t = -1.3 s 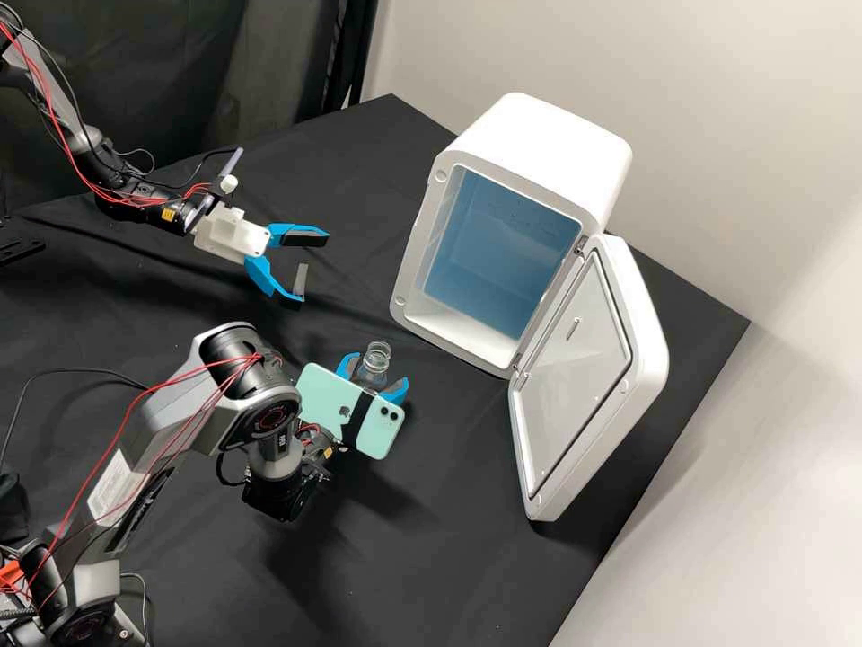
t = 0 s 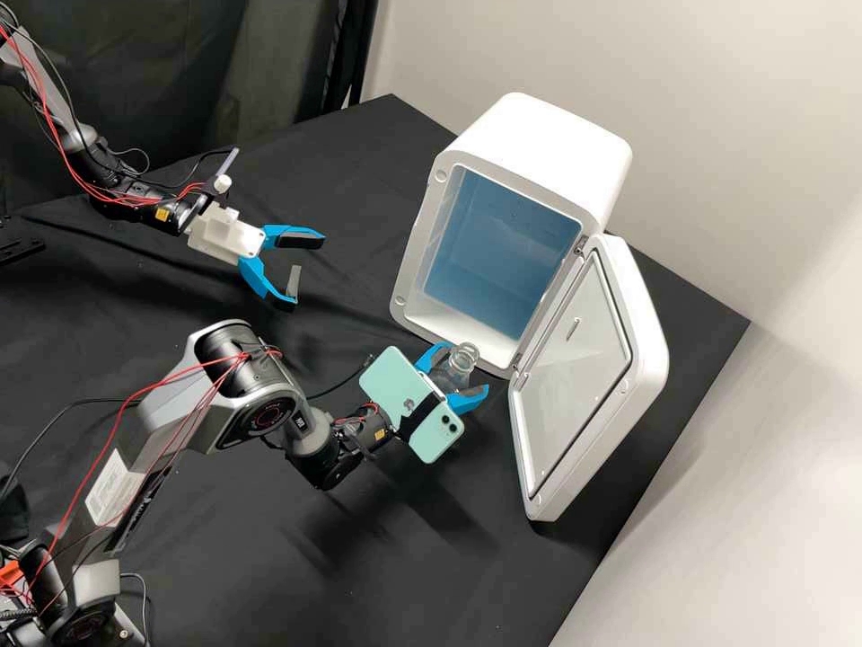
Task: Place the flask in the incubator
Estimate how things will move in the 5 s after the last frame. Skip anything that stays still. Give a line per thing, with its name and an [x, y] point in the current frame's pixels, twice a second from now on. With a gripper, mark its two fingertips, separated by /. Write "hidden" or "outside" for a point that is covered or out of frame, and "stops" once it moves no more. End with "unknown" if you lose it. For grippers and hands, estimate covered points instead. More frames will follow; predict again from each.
clear glass flask: [454, 371] [453, 363] [453, 355] [453, 347] [456, 335] [463, 327] [476, 326] [489, 325] [484, 316] stops
right gripper: [448, 345]/[488, 387] [447, 337]/[486, 378] [446, 328]/[485, 369] [444, 320]/[484, 360] [447, 310]/[485, 349] [454, 305]/[491, 343] [467, 305]/[504, 343] [480, 305]/[516, 344] [474, 298]/[509, 336] [470, 297]/[511, 338] [466, 297]/[515, 343]

